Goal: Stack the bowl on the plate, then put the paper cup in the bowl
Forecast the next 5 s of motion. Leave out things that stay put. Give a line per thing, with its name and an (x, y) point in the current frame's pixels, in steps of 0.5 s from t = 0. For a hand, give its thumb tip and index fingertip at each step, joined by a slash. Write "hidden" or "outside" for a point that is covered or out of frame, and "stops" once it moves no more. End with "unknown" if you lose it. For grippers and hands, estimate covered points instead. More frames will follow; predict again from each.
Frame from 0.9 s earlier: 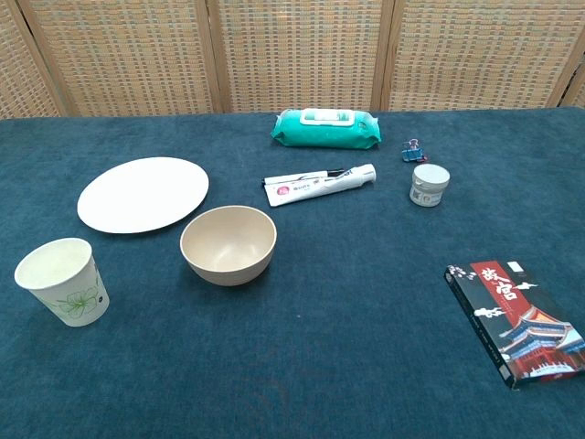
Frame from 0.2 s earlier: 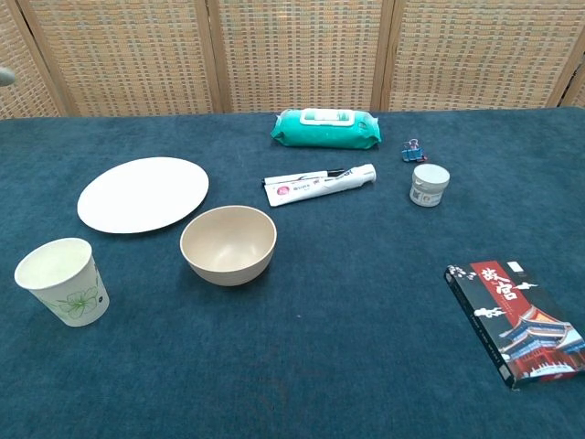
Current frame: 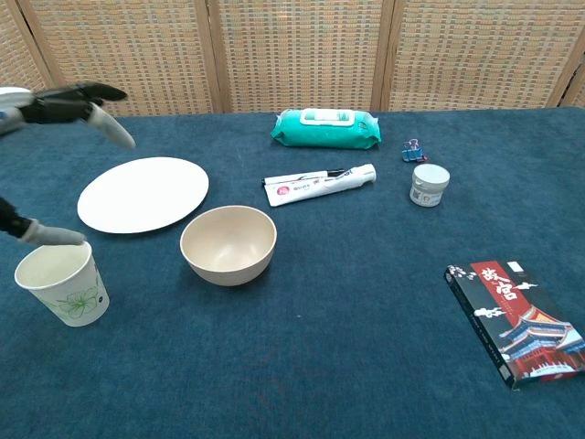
beige bowl: (229, 245) (229, 245) (229, 245) (218, 202) (185, 158) (133, 144) (134, 163) (135, 177) stops
five-fingered robot hand: (85, 240)/(133, 146) (211, 284)/(233, 231) (215, 283)/(225, 257) (211, 240)/(211, 220) (184, 192)/(178, 176) (135, 169)/(129, 154) (136, 185)/(131, 171) (134, 196)/(141, 177) (104, 194)/(132, 141) (49, 221)/(95, 155) (2, 287)/(36, 236)

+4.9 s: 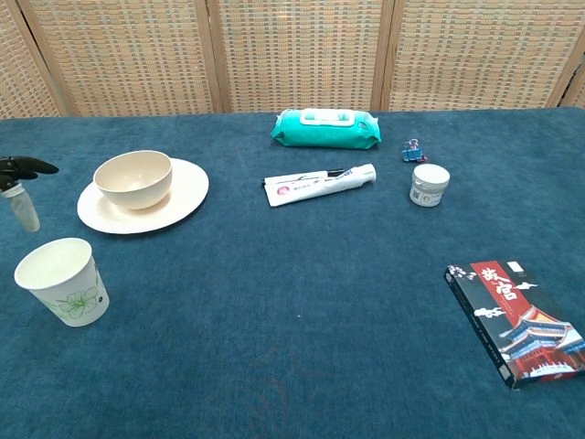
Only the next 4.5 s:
white paper cup with green flower print: (64, 281) (64, 281) (67, 278) (67, 246) (82, 167) (117, 124) (125, 139) (127, 160) (132, 170) (132, 170)
five-fingered robot hand: (0, 282)/(34, 230) (9, 309)/(47, 258) (27, 294)/(43, 268) (38, 256)/(37, 246) (61, 176)/(58, 166) (106, 128)/(103, 118) (116, 142)/(113, 132) (118, 163)/(127, 139) (113, 164)/(128, 91) outside

